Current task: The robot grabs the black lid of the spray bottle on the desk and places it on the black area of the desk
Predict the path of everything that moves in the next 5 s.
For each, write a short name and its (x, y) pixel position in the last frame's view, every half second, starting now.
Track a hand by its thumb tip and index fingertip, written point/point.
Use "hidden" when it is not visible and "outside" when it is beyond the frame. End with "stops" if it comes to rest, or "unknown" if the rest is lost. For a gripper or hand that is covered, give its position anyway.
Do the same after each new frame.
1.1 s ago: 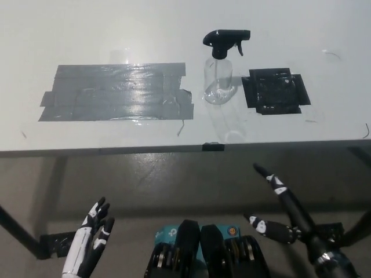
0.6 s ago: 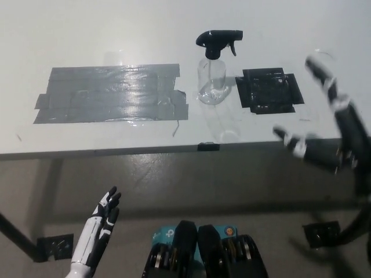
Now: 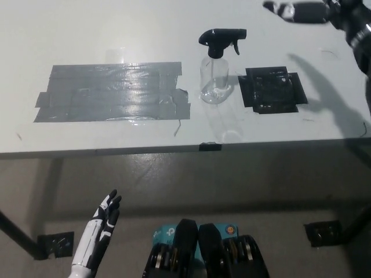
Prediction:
left robot hand: (117, 210)/(115, 190) (117, 211)/(115, 191) (118, 212)/(115, 191) (119, 213)/(115, 191) (123, 213)/(116, 190) (126, 212)/(117, 188) (126, 210)/(117, 187) (126, 208)/(118, 185) (125, 204)/(117, 182) (124, 201)/(117, 179) (126, 198)/(118, 174)
right robot hand: (264, 4)/(284, 0) (231, 16)/(235, 0) (216, 39)/(221, 5) (215, 44)/(223, 11) (214, 41)/(221, 8) (212, 33)/(219, 1) (211, 37)/(217, 5) (214, 44)/(219, 12) (214, 48)/(219, 15) (211, 51)/(216, 18) (212, 53)/(218, 28)

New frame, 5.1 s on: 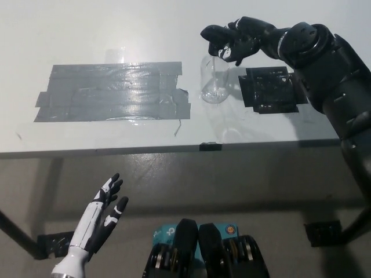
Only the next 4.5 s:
black spray lid with dip tube: (222, 42) (227, 30) (238, 0) hidden (295, 74) (282, 82) (278, 78) stops
left robot hand: (126, 197)/(118, 173) (130, 193)/(119, 167) (130, 192)/(119, 167) (128, 195)/(118, 170) (128, 207)/(117, 182) (128, 209)/(115, 183) (128, 209)/(115, 182) (122, 205)/(115, 182) (119, 206)/(115, 184) (116, 209)/(112, 187)
right robot hand: (212, 53)/(219, 31) (217, 41)/(225, 20) (231, 0)/(239, 0) outside (284, 74)/(293, 61) (269, 82)/(285, 63) (273, 51)/(292, 20) (264, 35)/(290, 0) (246, 122)/(270, 56) (231, 217)/(255, 147)

